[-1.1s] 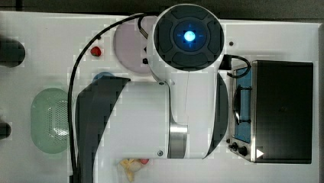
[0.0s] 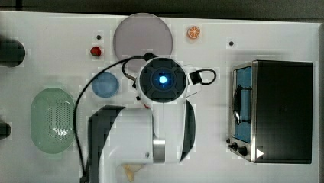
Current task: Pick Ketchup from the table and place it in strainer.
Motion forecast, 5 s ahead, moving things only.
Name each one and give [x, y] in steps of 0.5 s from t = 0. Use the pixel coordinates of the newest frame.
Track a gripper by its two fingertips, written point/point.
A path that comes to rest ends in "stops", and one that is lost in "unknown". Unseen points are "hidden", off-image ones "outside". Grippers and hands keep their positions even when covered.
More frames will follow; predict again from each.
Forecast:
red ketchup bottle: [150, 99] [150, 99] [150, 99] [150, 98] [150, 96] [153, 94] [141, 91] [107, 101] [73, 112] [61, 115] [62, 116]
gripper: [172, 102]/[146, 91] [168, 105]/[144, 106] [162, 101]/[140, 105] [161, 107]/[141, 111] [159, 103]/[146, 105] [164, 102]/[148, 104] [153, 96]/[136, 100] [113, 108]/[95, 111] [69, 121]/[51, 123] [55, 124]/[38, 122] [65, 124]/[41, 121]

